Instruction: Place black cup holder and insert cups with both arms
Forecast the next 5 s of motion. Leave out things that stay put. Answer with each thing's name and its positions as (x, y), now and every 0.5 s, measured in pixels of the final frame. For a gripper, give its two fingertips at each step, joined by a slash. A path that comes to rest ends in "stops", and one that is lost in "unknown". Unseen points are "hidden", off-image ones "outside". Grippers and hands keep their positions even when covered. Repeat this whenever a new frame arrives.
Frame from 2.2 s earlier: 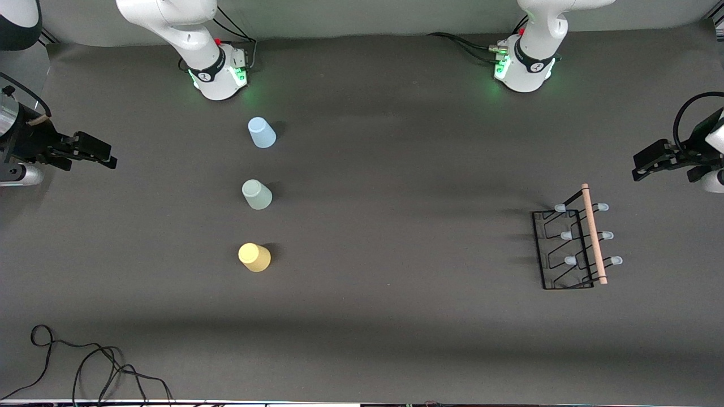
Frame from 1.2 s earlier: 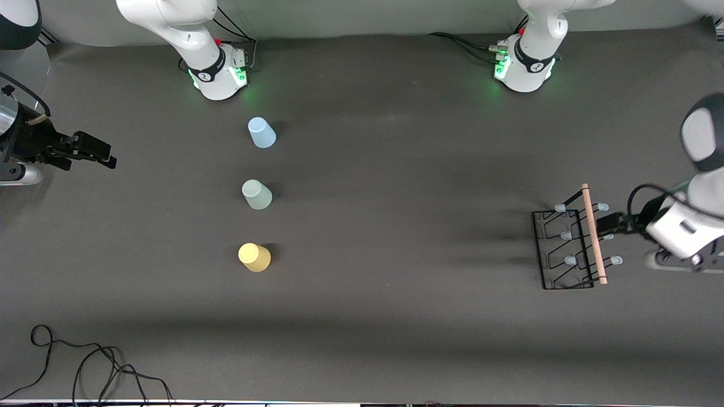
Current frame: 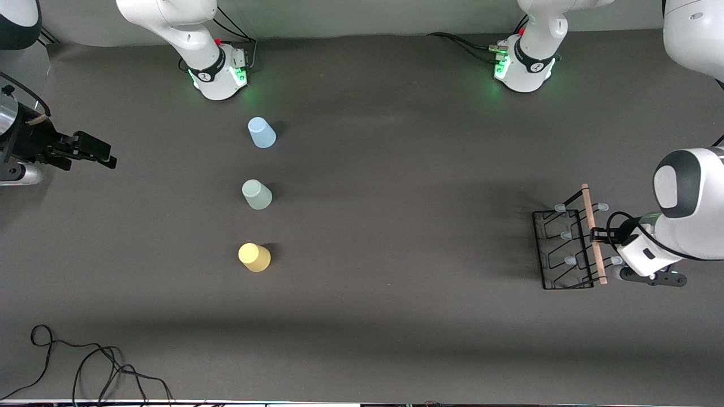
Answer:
black wire cup holder with wooden handle: (575, 242) (576, 244) (573, 250) (538, 256) (468, 239) (400, 222) (377, 205) stops
robot's left gripper: (592, 238)/(607, 239) (585, 234)/(596, 236) (590, 242)/(597, 243) (547, 248)/(553, 248) (450, 232)/(456, 232) (394, 208)/(400, 208) (370, 188)/(376, 188) (360, 195)/(379, 194) (370, 213)/(407, 209) (513, 231)/(556, 223) (620, 227)/(670, 221)
robot's right gripper: (72, 166)/(113, 164) (72, 166)/(113, 164) (70, 166)/(111, 165) (70, 166)/(111, 165) (70, 166)/(111, 165) (69, 166)/(110, 165) (69, 166)/(110, 165) (69, 166)/(110, 165) (73, 164)/(113, 163) (133, 173)/(170, 174) (179, 176)/(211, 179)

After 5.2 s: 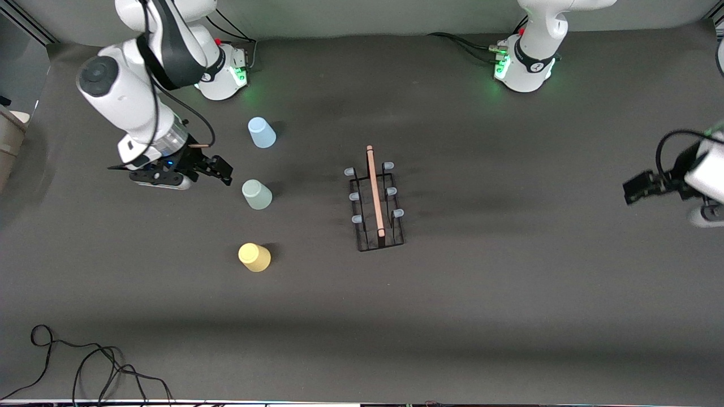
pale green cup: (257, 194) (257, 194) (257, 194) (256, 192) (251, 184) (283, 169) (323, 164) (338, 167) (347, 173) (350, 182) (350, 181)
robot's left gripper: (629, 200)/(680, 195) (628, 167)/(680, 164) (621, 167)/(669, 166) (624, 165)/(672, 162) (627, 173)/(675, 171) (627, 174)/(675, 171) (633, 172)/(682, 170) stops
robot's right gripper: (198, 179)/(229, 183) (230, 189)/(257, 193) (243, 195)/(269, 200) (248, 197)/(267, 200) (240, 185)/(260, 188) (259, 169)/(280, 175) (317, 162)/(338, 170) (332, 164)/(353, 173) (335, 171)/(355, 179) (332, 171)/(359, 183) (304, 185)/(334, 196)

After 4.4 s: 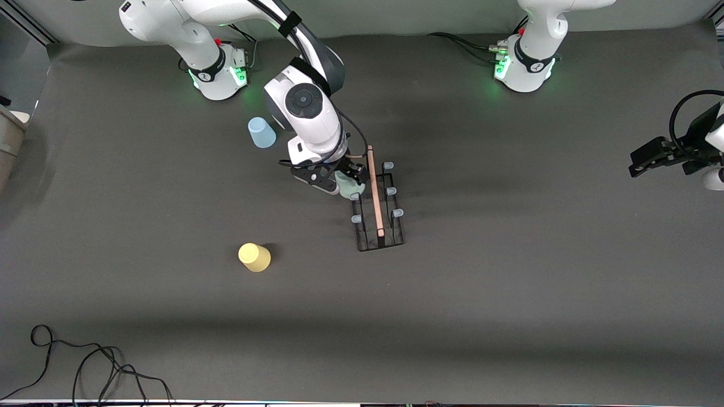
yellow cup: (255, 257) (255, 257) (255, 257) (255, 257) (255, 257) (255, 258) (257, 256) (266, 247) (315, 228) (349, 217) (352, 220)
robot's right gripper: (332, 170)/(359, 182) (315, 179)/(344, 191) (250, 217)/(283, 223) (221, 242)/(253, 245) (228, 255)/(259, 257) (235, 255)/(264, 258) (243, 256)/(265, 258) (247, 245)/(269, 249) (309, 220)/(331, 226) (339, 213)/(361, 220) (345, 220)/(366, 227)

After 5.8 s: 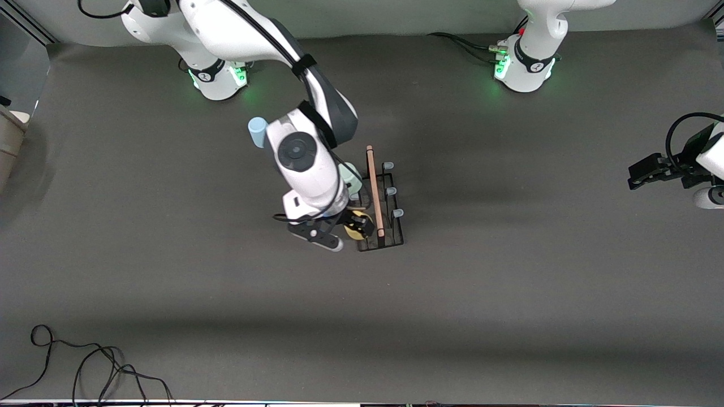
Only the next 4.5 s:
robot's right gripper: (335, 223)/(365, 234) (243, 205)/(280, 214) (124, 174)/(162, 177) (73, 163)/(117, 163) (73, 165)/(118, 165) (69, 168)/(112, 168) (58, 167)/(101, 165) (61, 164)/(104, 162) stops

